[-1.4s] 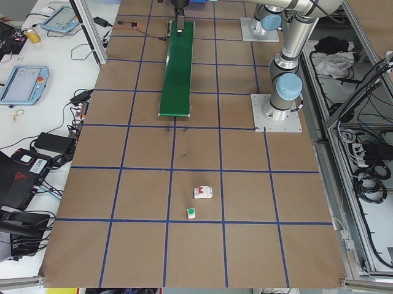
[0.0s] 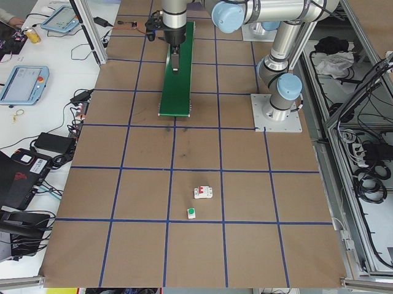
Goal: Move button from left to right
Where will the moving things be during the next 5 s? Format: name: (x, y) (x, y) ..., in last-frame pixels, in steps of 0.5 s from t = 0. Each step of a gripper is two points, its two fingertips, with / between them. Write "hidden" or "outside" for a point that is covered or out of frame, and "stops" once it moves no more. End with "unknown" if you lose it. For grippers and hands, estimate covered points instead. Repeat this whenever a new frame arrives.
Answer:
left gripper: (175, 73)/(175, 70) (182, 109)/(183, 105) (188, 144)/(191, 140) (194, 179)/(199, 174) (181, 200)/(193, 193) (179, 210)/(198, 203) (179, 215)/(203, 209) (176, 215)/(203, 209) (176, 215)/(203, 209) (180, 215)/(200, 211) (185, 215)/(197, 212)

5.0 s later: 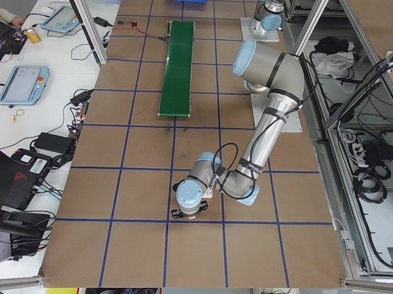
white push button with green cap: (191, 213) (190, 200) (188, 186) (183, 165) (169, 125) (166, 102) (172, 92) (175, 90) (175, 93) (175, 96) (174, 98)
left gripper: (185, 215)/(197, 212) (185, 202)/(195, 198) (184, 188)/(192, 185) (179, 167)/(186, 163) (167, 126)/(170, 122) (164, 103)/(168, 99) (169, 91)/(175, 88) (171, 89)/(178, 87) (171, 92)/(179, 90) (171, 94)/(179, 93) (170, 96)/(178, 96)

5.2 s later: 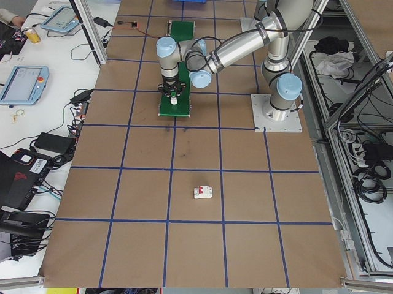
white push button with green cap: (174, 99) hidden hidden (177, 73) (178, 69) (179, 61) (179, 55) (180, 49) (181, 43) (181, 38) (182, 34)
left gripper: (170, 97)/(178, 96) (165, 96)/(181, 95) (161, 94)/(184, 93) (167, 77)/(184, 69) (173, 59)/(183, 51) (179, 42)/(182, 36) (180, 38)/(182, 33) stops
right gripper: outside outside outside outside outside outside outside outside (182, 25)/(182, 18) (182, 30)/(182, 23) (182, 33)/(182, 26)

